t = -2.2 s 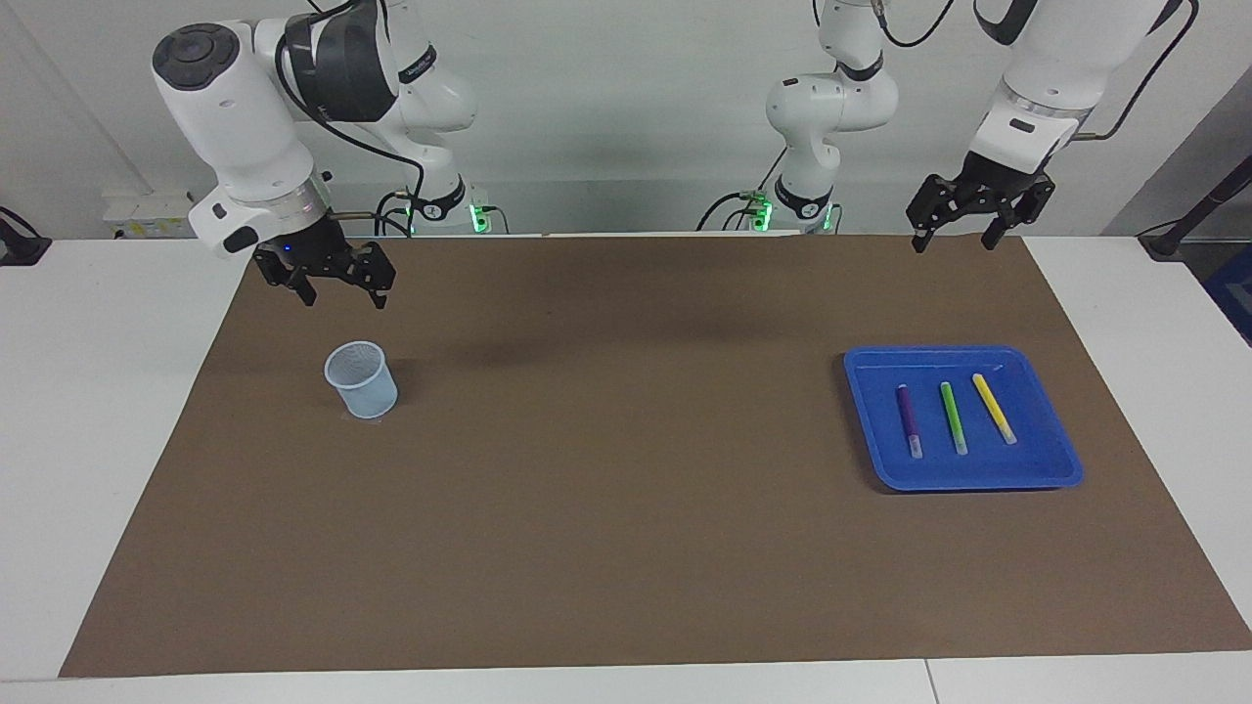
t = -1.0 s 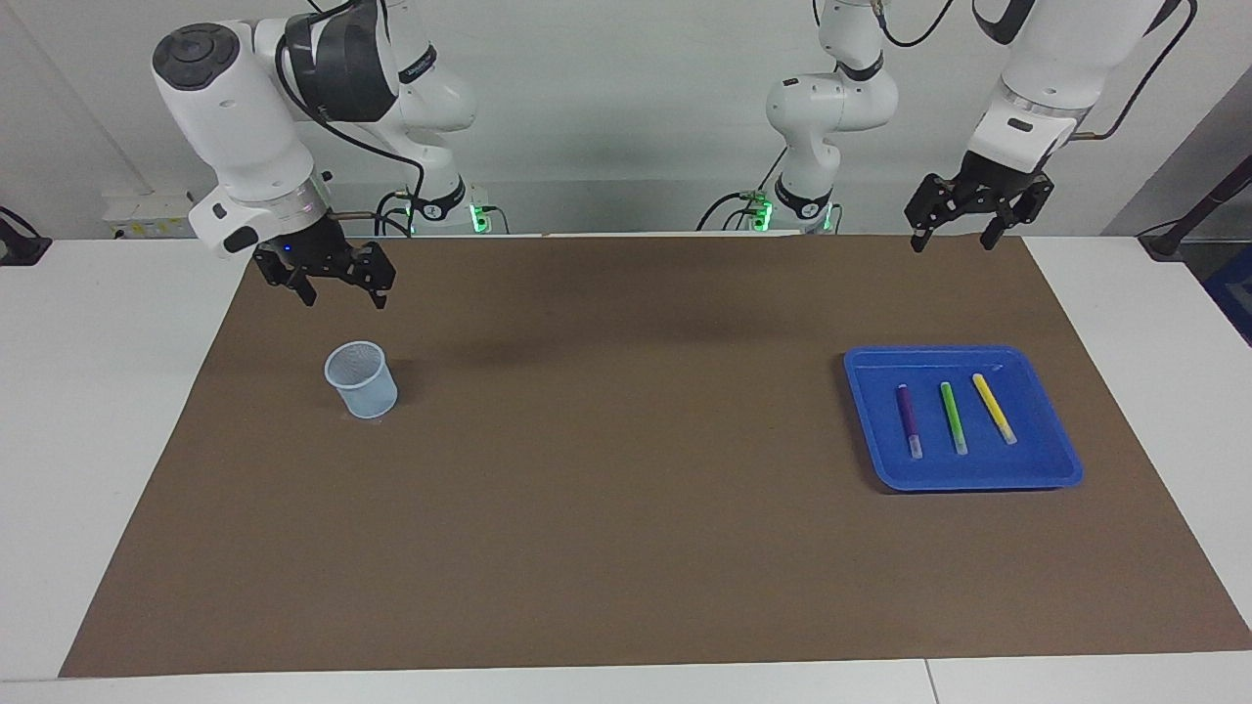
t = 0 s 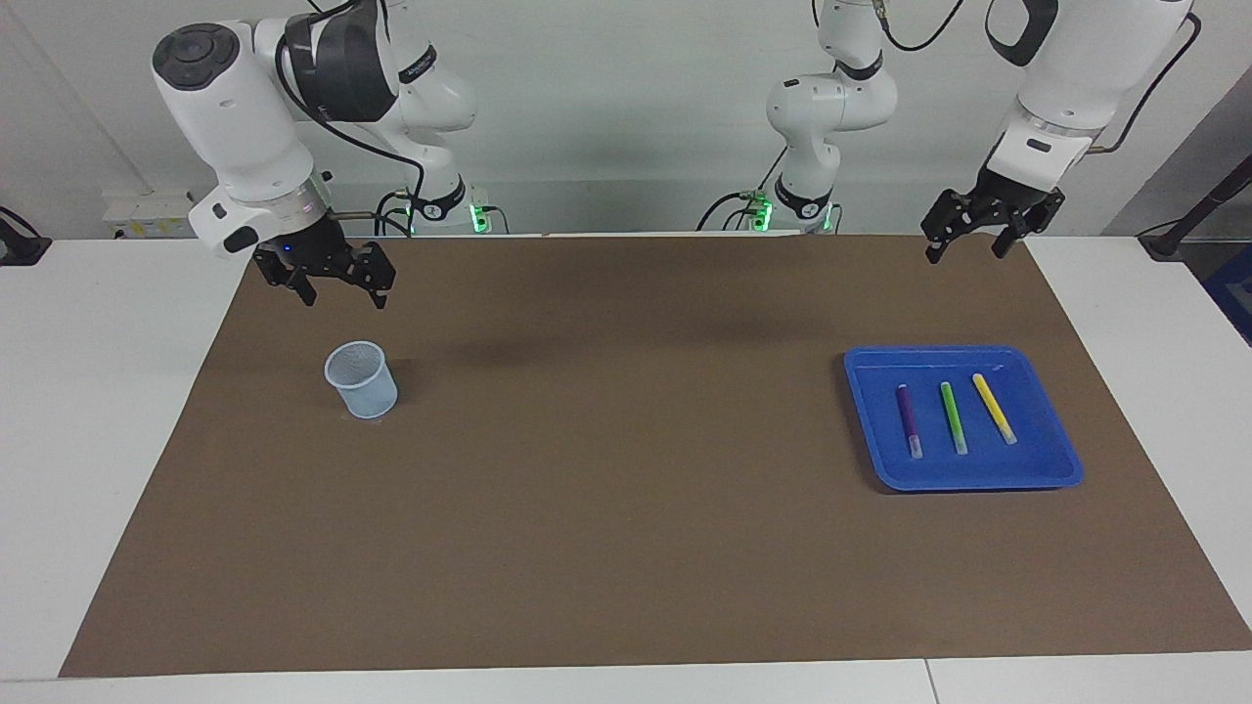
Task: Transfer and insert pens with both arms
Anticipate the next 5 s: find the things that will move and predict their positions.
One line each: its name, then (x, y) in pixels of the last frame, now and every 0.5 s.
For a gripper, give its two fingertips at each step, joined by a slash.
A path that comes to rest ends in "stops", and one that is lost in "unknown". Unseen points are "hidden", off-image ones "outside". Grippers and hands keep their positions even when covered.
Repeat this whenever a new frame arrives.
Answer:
robot's left gripper: (935, 257)/(996, 252) (928, 279)/(987, 273) (921, 289)/(979, 284) (919, 288)/(978, 284) (925, 281)/(985, 276) (933, 267)/(995, 262) (935, 263)/(997, 258) (926, 273)/(987, 268) (911, 312)/(970, 309) (901, 358)/(957, 357) (898, 391)/(952, 389)
robot's right gripper: (315, 302)/(380, 304) (315, 302)/(380, 304) (315, 302)/(380, 304) (315, 302)/(380, 304) (315, 301)/(380, 304) (320, 301)/(386, 303) (334, 301)/(398, 301) (354, 308)/(417, 304) (406, 310)/(464, 304) (471, 308)/(519, 305) (539, 303)/(584, 294)

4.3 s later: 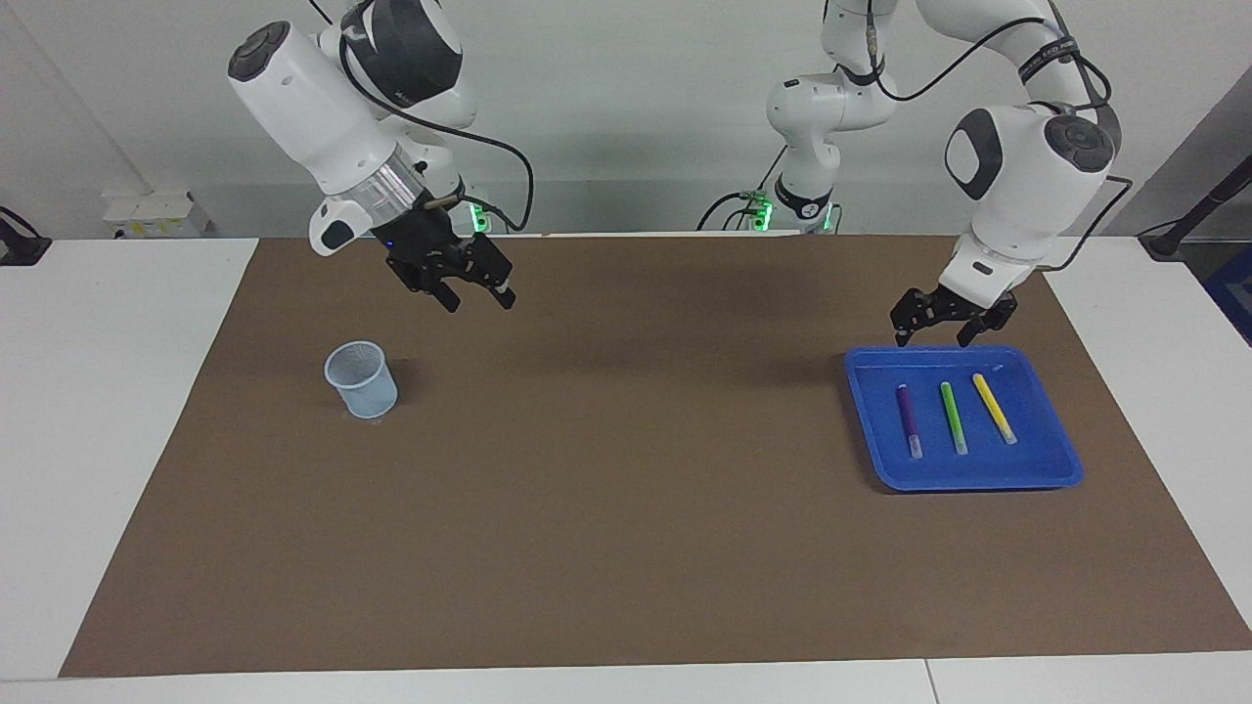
purple pen: (910, 420) (910, 420) (910, 420) (910, 420) (910, 420) (910, 420) (908, 420) (911, 417) (928, 385) (896, 356) (848, 339)
robot's left gripper: (904, 343)/(961, 342) (901, 377)/(956, 375) (892, 410)/(944, 409) (890, 428)/(937, 427) (892, 434)/(937, 434) (901, 439)/(925, 439) (909, 440)/(918, 440) (912, 435)/(921, 435) (930, 404)/(940, 404) (906, 375)/(914, 372) (861, 358)/(866, 353)
robot's right gripper: (457, 308)/(509, 304) (507, 311)/(550, 304) (565, 290)/(613, 279) (546, 296)/(598, 274) (550, 299)/(602, 276) (550, 300)/(602, 277) (546, 305)/(597, 283) (549, 313)/(599, 293) (533, 322)/(588, 301) (552, 316)/(602, 293) (547, 319)/(596, 297)

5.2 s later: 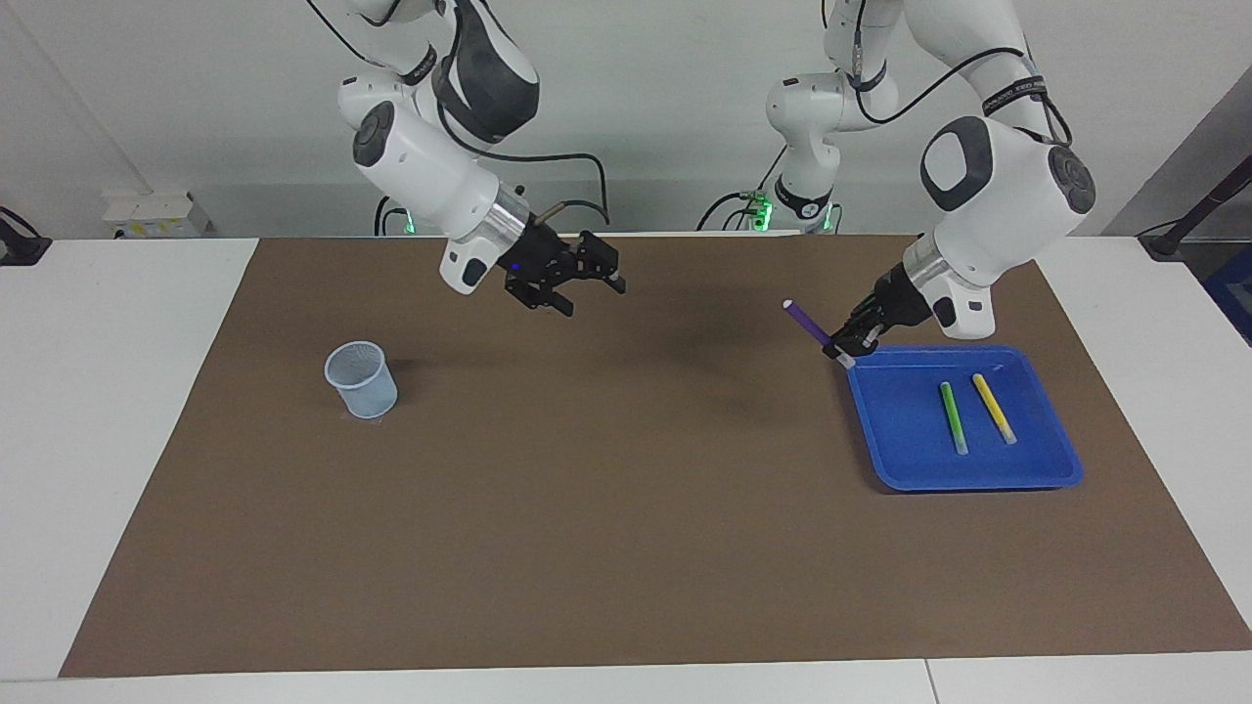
purple pen: (818, 334) (779, 317) (763, 303) (748, 295) (744, 293) (743, 293) (743, 293) (741, 294) (716, 308) (595, 321) (424, 335)
robot's left gripper: (830, 354)/(832, 347) (791, 337)/(791, 329) (775, 322)/(774, 313) (760, 315)/(759, 307) (755, 313)/(754, 304) (756, 311)/(755, 303) (754, 311)/(754, 302) (754, 311)/(754, 303) (755, 315)/(756, 283) (778, 309)/(800, 284) (858, 310)/(899, 304)
robot's right gripper: (576, 311)/(624, 290) (667, 288)/(714, 274) (712, 289)/(756, 276) (726, 287)/(764, 275) (719, 295)/(755, 284) (725, 298)/(754, 290) (732, 298)/(749, 293) (736, 298)/(745, 295) (717, 310)/(726, 308) (596, 336)/(606, 334) (405, 337)/(416, 333)

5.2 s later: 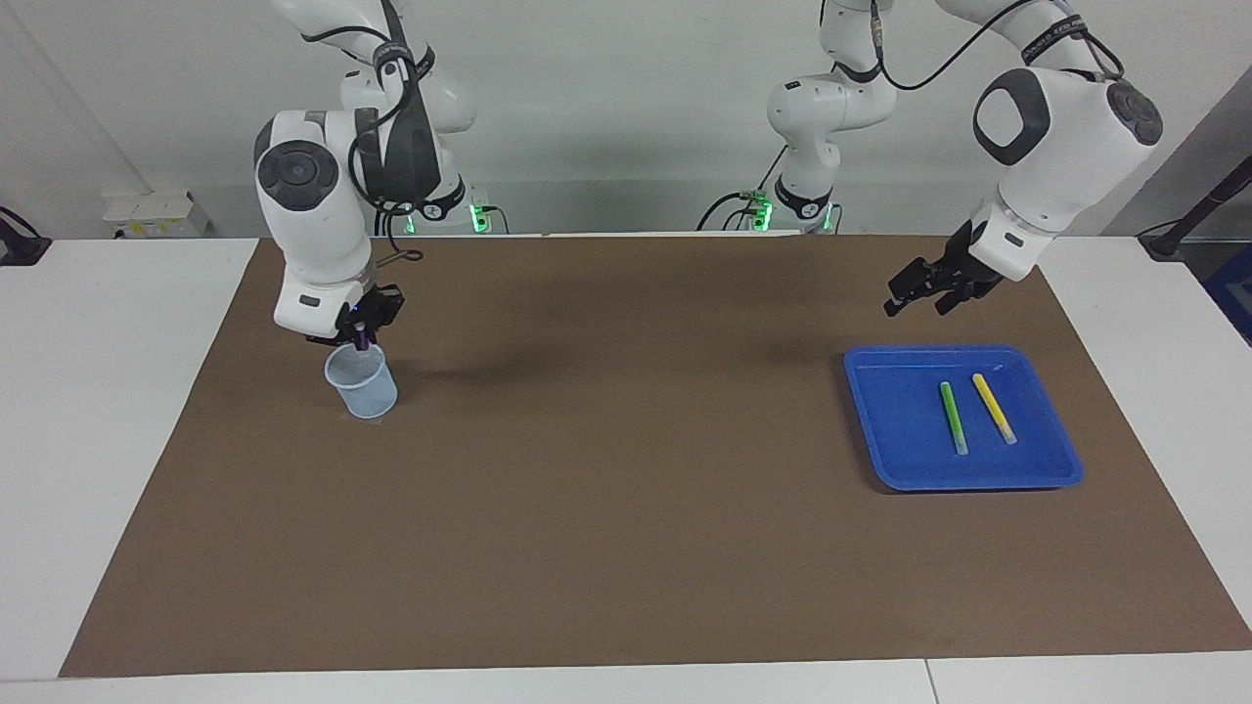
purple pen: (362, 342) (358, 367) (359, 382) stops
green pen: (953, 418) (953, 418) (953, 418) (953, 418) (953, 418) (953, 418) (953, 418) (953, 418) (953, 416) (943, 404) (916, 382)
robot's left gripper: (890, 312)/(937, 310) (931, 326)/(988, 332) (943, 361)/(1000, 368) (945, 393)/(1001, 399) (944, 423)/(1000, 429) (943, 432)/(998, 438) (939, 433)/(988, 438) (943, 436)/(977, 440) (955, 438)/(965, 439) (947, 431)/(957, 431) (927, 405)/(935, 403)
robot's right gripper: (362, 346)/(374, 341) (349, 365)/(360, 360) (337, 379)/(360, 369) (312, 360)/(369, 336) (325, 297)/(386, 274) (408, 282)/(467, 272) (441, 285)/(495, 282) (449, 288)/(503, 286) stops

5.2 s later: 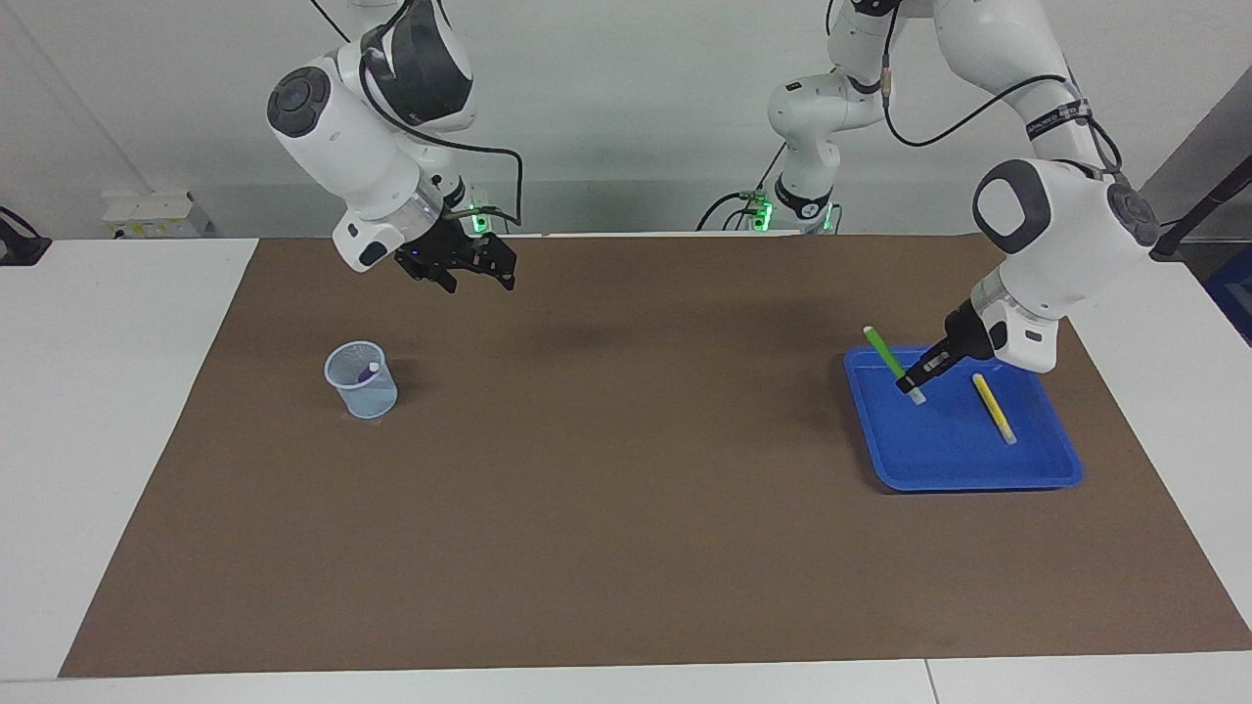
green pen: (894, 366) (836, 352) (768, 317) (734, 294) (727, 291) (726, 291) (726, 291) (725, 289) (724, 290) (712, 297) (648, 313)
robot's left gripper: (906, 389)/(912, 385) (848, 374)/(849, 367) (782, 336)/(782, 328) (750, 312)/(749, 304) (742, 308)/(741, 299) (742, 307)/(741, 298) (742, 306)/(741, 298) (742, 306)/(740, 298) (740, 306)/(738, 298) (745, 314)/(744, 278) (811, 316)/(826, 288)
robot's right gripper: (457, 288)/(510, 286) (490, 294)/(541, 286) (569, 298)/(617, 287) (649, 300)/(698, 283) (686, 286)/(730, 270) (698, 288)/(729, 278) (703, 289)/(725, 281) (706, 289)/(721, 283) (710, 287)/(720, 283) (704, 292)/(714, 289) (642, 316)/(653, 313)

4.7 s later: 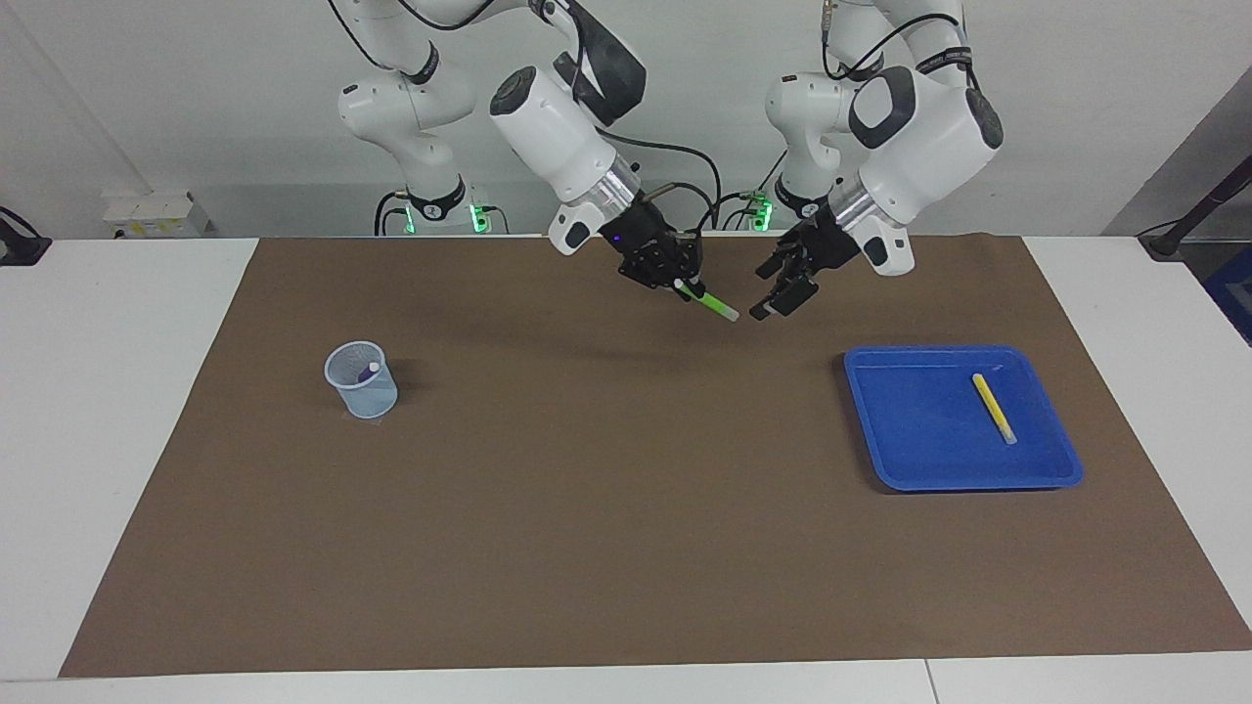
green pen: (706, 299) (617, 321) (485, 313) (406, 343) (362, 368) (364, 379) stops
yellow pen: (994, 409) (994, 409) (994, 409) (994, 409) (994, 409) (994, 409) (994, 409) (994, 409) (996, 409) (996, 409) (960, 404)
robot's left gripper: (757, 315)/(760, 278) (837, 315)/(861, 293) (922, 304)/(969, 302) (972, 336)/(1027, 338) (976, 374)/(1031, 378) (977, 406)/(1029, 409) (977, 417)/(1025, 420) (981, 425)/(1014, 427) (1000, 426)/(1012, 427) (1002, 426)/(1011, 427) (968, 426)/(976, 425)
robot's right gripper: (692, 297)/(703, 294) (605, 320)/(616, 317) (477, 315)/(489, 310) (358, 343)/(368, 335) (354, 361)/(365, 353) (327, 346)/(375, 309) (376, 316)/(427, 278) (463, 298)/(517, 272) (524, 290)/(577, 275) (543, 287)/(595, 275) (561, 281)/(608, 275)

